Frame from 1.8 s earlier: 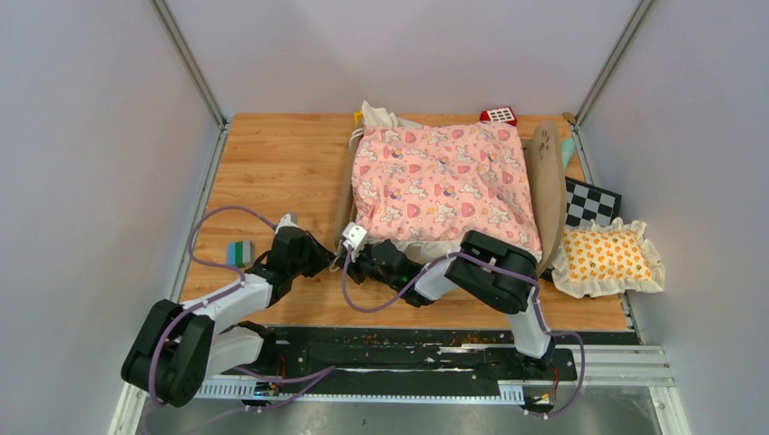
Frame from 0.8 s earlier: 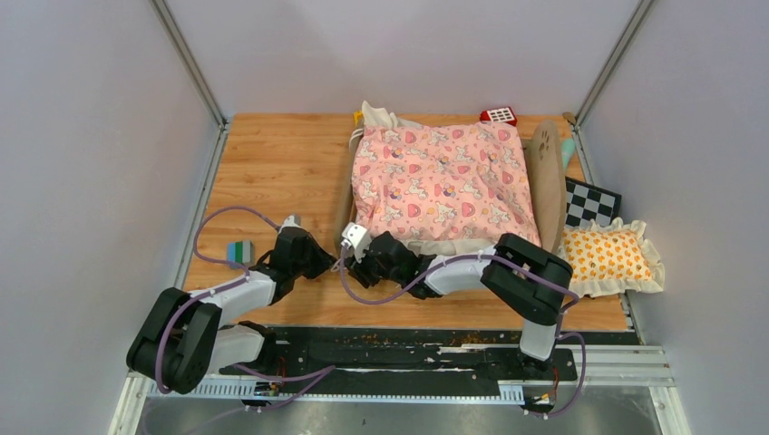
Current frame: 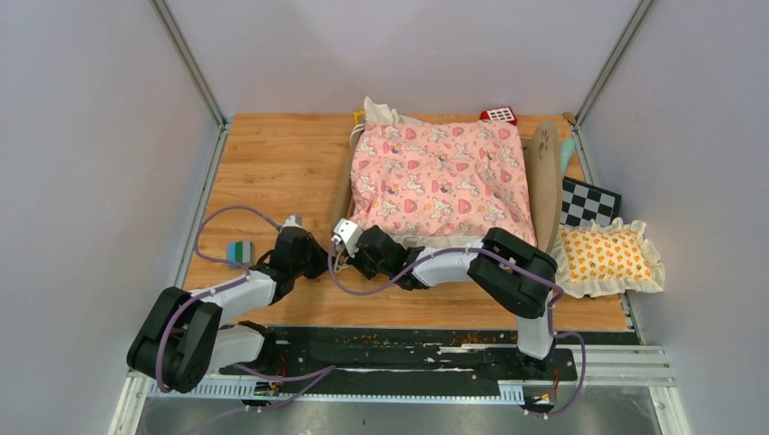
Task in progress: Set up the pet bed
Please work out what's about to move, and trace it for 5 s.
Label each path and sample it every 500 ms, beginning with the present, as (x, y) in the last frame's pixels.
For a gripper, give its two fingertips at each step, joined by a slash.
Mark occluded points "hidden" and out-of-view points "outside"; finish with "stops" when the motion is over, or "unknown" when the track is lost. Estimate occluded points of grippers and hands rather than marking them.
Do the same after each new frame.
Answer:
robot's left gripper: (336, 260)/(336, 260) (333, 255)/(333, 255) (316, 229)/(316, 229) (313, 221)/(313, 221) (311, 212)/(311, 212) (317, 211)/(317, 211) (319, 213)/(319, 213) (289, 246)/(309, 236) (264, 262)/(289, 246) (256, 260)/(281, 244) (255, 260)/(281, 245)
robot's right gripper: (354, 262)/(355, 260) (368, 272)/(369, 271) (378, 268)/(379, 268) (393, 266)/(393, 265) (404, 265)/(405, 265) (418, 268)/(419, 268) (420, 270)/(421, 270) (408, 256)/(421, 254) (327, 195)/(350, 192) (336, 198)/(358, 196) (349, 198)/(353, 198)

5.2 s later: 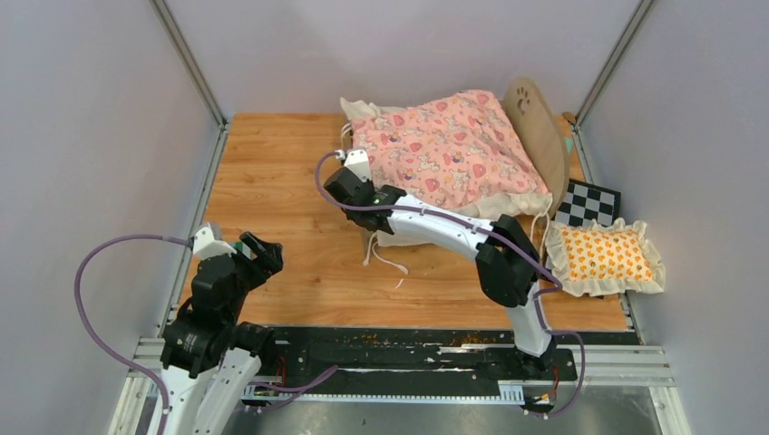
wooden pet bed frame: (453, 172) (391, 177) (354, 194) (353, 197) (353, 197) (353, 197) (356, 197) (366, 197) (379, 203) (386, 214) (386, 214)
pink patterned cushion with cream ruffles and ties: (445, 162) (385, 175) (348, 190) (347, 191) (347, 191) (347, 191) (350, 192) (361, 196) (374, 204) (381, 216) (381, 216)
robot's left gripper: (252, 260)/(278, 244) (243, 257)/(270, 240) (240, 255)/(267, 239) (240, 253)/(268, 237) (241, 251)/(269, 236) (242, 251)/(270, 236) (243, 253)/(271, 238) (242, 253)/(271, 239) (244, 253)/(272, 239) (247, 252)/(276, 239) (259, 231)/(286, 213)
robot's right gripper: (356, 206)/(359, 206) (336, 266)/(341, 259) (386, 288)/(396, 259) (399, 248)/(436, 235) (425, 234)/(459, 242) (414, 212)/(444, 217) (409, 216)/(429, 219) (429, 205)/(433, 205) (447, 195)/(451, 192) (451, 145)/(477, 131) (441, 201)/(477, 211)

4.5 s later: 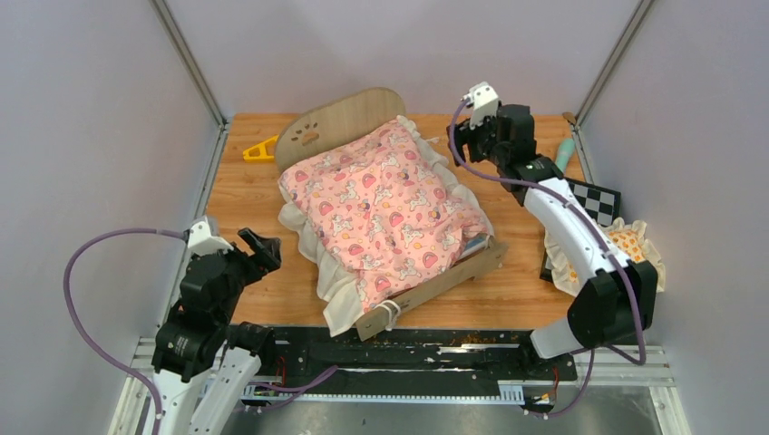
wooden pet bed frame: (386, 214) (386, 214) (386, 214) (386, 214) (382, 206) (384, 196) (380, 188) (376, 186) stops
pink patterned cushion with cream ruffles and ties: (381, 216) (381, 216) (381, 216) (381, 216) (383, 209) (390, 198) (387, 189) (383, 187) (377, 190) stops
robot's left gripper: (248, 252)/(277, 239) (259, 230)/(286, 213) (276, 218)/(304, 199) (272, 213)/(300, 195) (268, 212)/(296, 194) (267, 210)/(295, 192) (266, 207)/(294, 190) (263, 205)/(293, 189) (269, 218)/(304, 211) (267, 210)/(304, 207) (267, 219)/(303, 216)
robot's right gripper: (451, 144)/(478, 130) (441, 202)/(476, 213) (461, 252)/(494, 277) (469, 262)/(474, 268) (479, 241)/(484, 244) (494, 205)/(500, 207) (486, 181)/(492, 181) (481, 168)/(487, 167) (461, 158)/(472, 153) (475, 170)/(496, 177) (468, 189)/(481, 195)

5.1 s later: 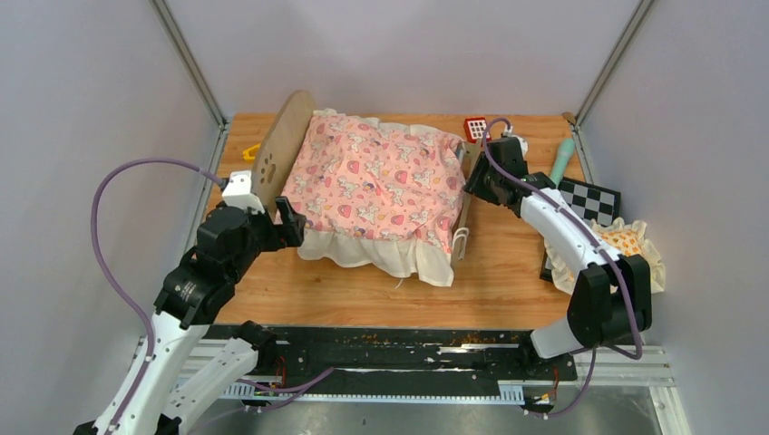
robot's left gripper: (268, 219)/(304, 217) (272, 222)/(308, 220) (275, 223)/(311, 226) (317, 212)/(348, 222) (414, 208)/(445, 226) (432, 211)/(459, 225) (433, 215)/(433, 215) (418, 192)/(418, 192) (421, 196)/(421, 196) stops
robot's right gripper: (467, 188)/(479, 193) (465, 191)/(471, 193) (478, 190)/(484, 190) (462, 182)/(479, 182) (498, 200)/(524, 203) (498, 220)/(523, 223) (492, 226)/(516, 227) (478, 222)/(498, 219) (465, 216)/(483, 200) (460, 217)/(474, 202) (451, 218)/(463, 206)

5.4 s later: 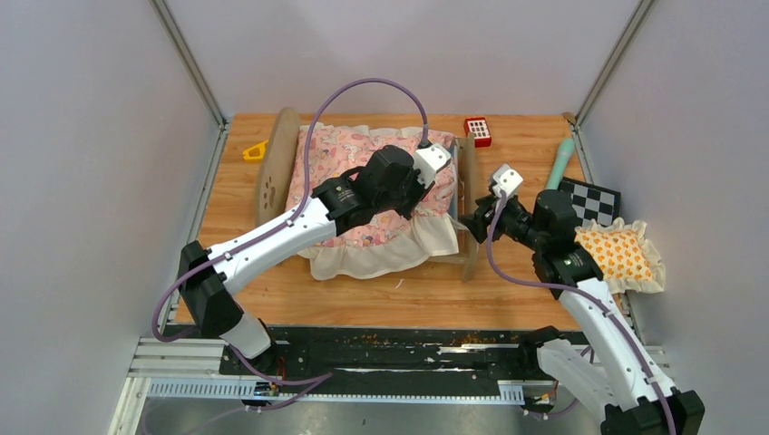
robot's right gripper: (458, 216)/(473, 202) (458, 228)/(472, 213) (457, 223)/(472, 208) (457, 219)/(471, 204) (452, 216)/(466, 203) (446, 236)/(453, 227) (440, 252)/(441, 252) (436, 252)/(436, 252) (429, 258)/(430, 257) (426, 257)/(426, 257) (457, 232)/(458, 232)

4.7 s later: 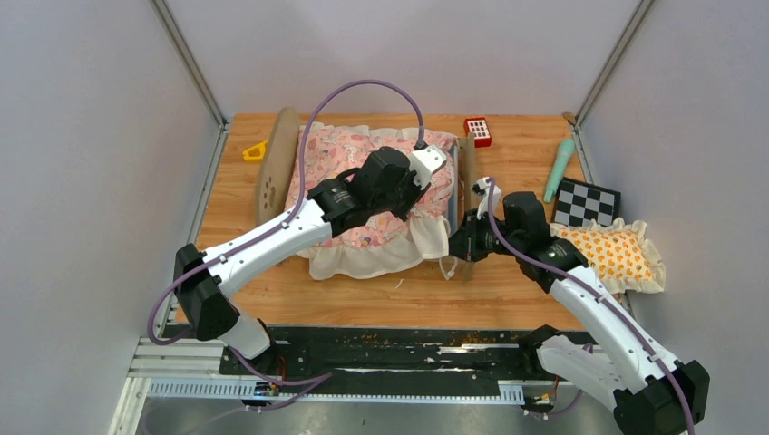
robot's left gripper: (417, 198)/(417, 198) (417, 198)/(417, 198) (419, 200)/(419, 200) (423, 206)/(423, 206) (429, 210)/(429, 210) (437, 219)/(437, 219) (447, 216)/(447, 216) (447, 216)/(450, 219) (444, 207)/(463, 223) (410, 185)/(436, 205) (369, 224)/(393, 240)
robot's right gripper: (441, 248)/(441, 247) (459, 217)/(460, 217) (454, 202)/(455, 202) (450, 213)/(454, 211) (461, 213)/(472, 208) (478, 219)/(491, 216) (483, 222)/(497, 219) (483, 228)/(499, 226) (482, 234)/(499, 233) (457, 230)/(461, 228) (450, 217)/(452, 216)

